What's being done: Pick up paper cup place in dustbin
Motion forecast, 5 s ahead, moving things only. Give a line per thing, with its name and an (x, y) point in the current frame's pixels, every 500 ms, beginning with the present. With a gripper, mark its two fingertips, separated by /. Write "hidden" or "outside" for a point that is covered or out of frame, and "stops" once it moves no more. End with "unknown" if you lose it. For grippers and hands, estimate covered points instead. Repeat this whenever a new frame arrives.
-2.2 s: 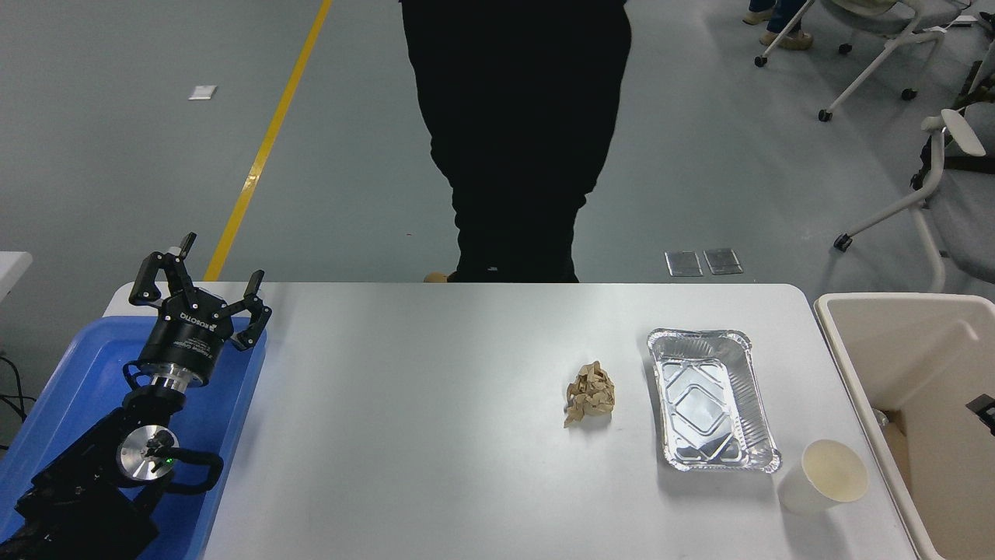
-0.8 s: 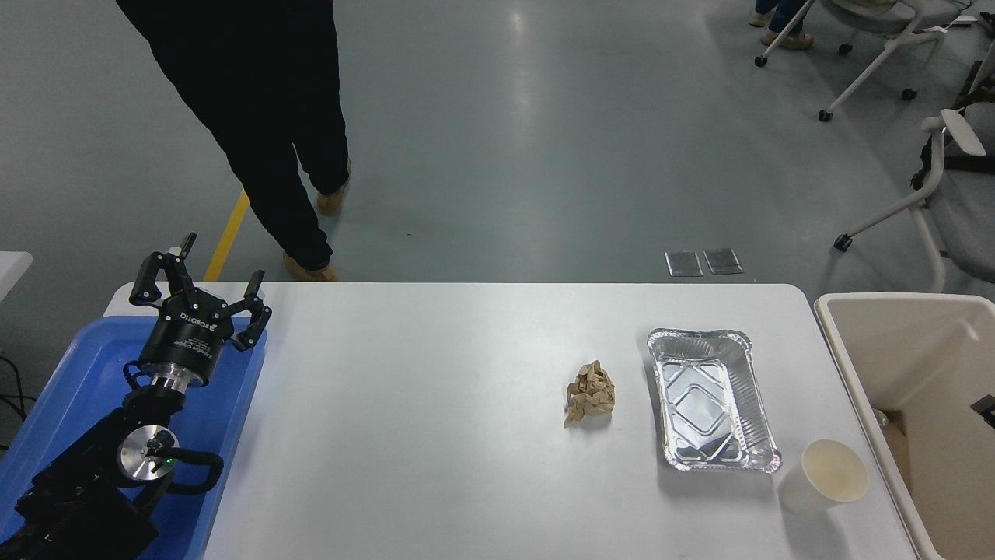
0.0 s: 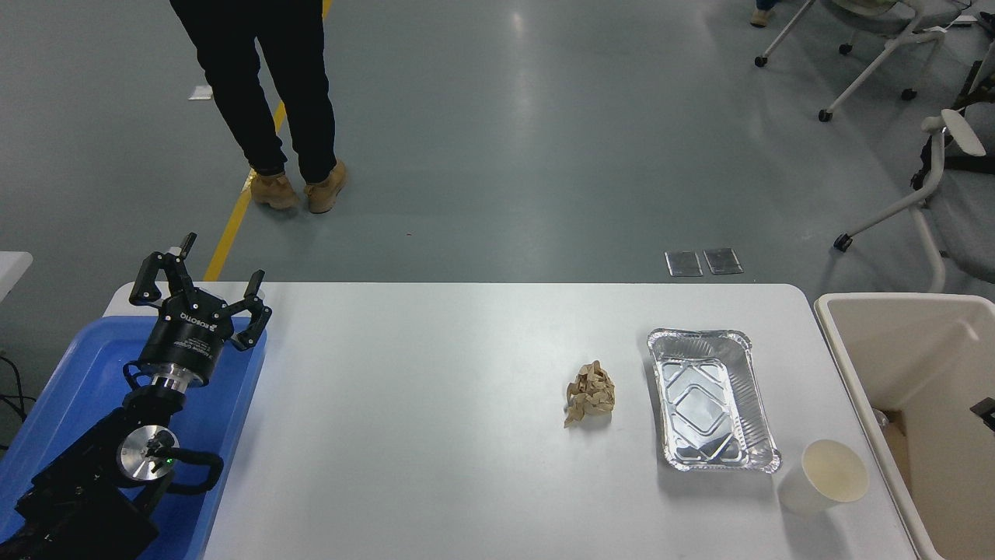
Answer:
robot's right gripper: outside outside outside (925, 145)/(992, 189) (798, 163)/(874, 197) (758, 226)/(839, 257) (775, 279)/(855, 317) (848, 377)/(935, 407) (855, 454)/(940, 481) (846, 476)/(919, 503) (874, 498)/(874, 498)

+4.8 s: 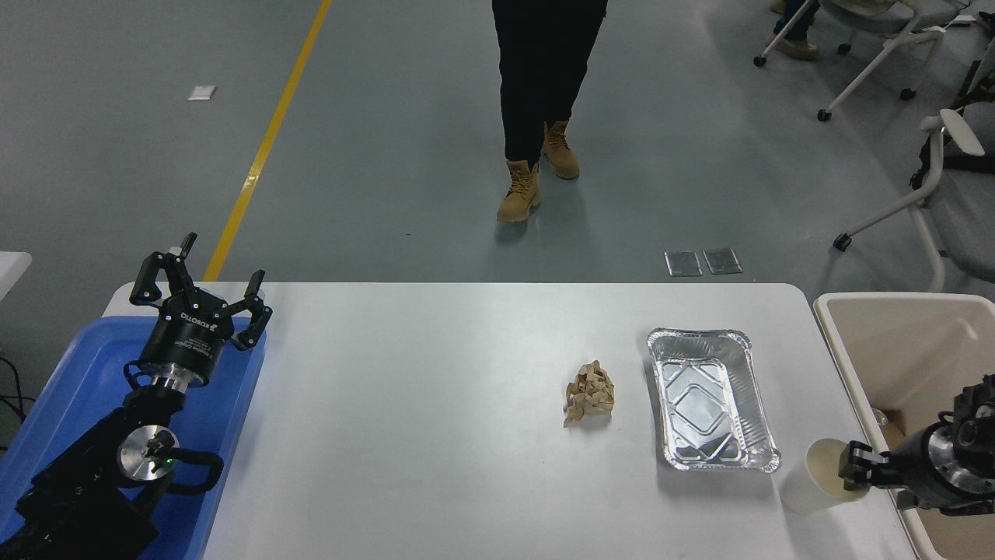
white paper cup: (826, 474) (841, 473) (853, 383) (835, 243) (847, 157) (897, 117) hidden hidden (992, 383) (940, 440) hidden
robot's right gripper: (866, 492)/(896, 503) (871, 496)/(871, 496) (881, 398)/(881, 398) (865, 262)/(865, 262) (878, 180)/(878, 180) (940, 135)/(940, 135) outside outside outside outside (964, 321)/outside

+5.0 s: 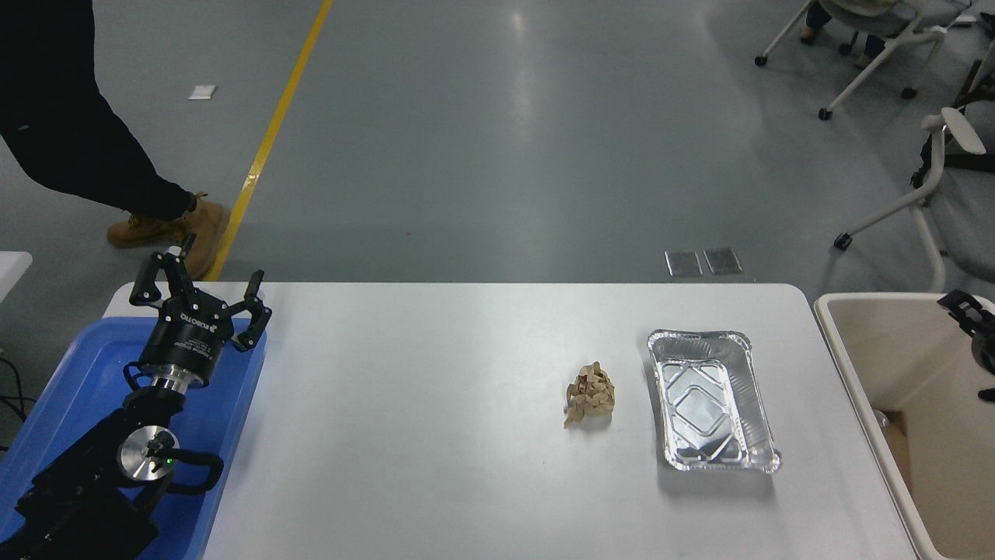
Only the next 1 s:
robot's right gripper: (963, 319)/outside (865, 177)/(926, 216) (759, 198)/(834, 225)

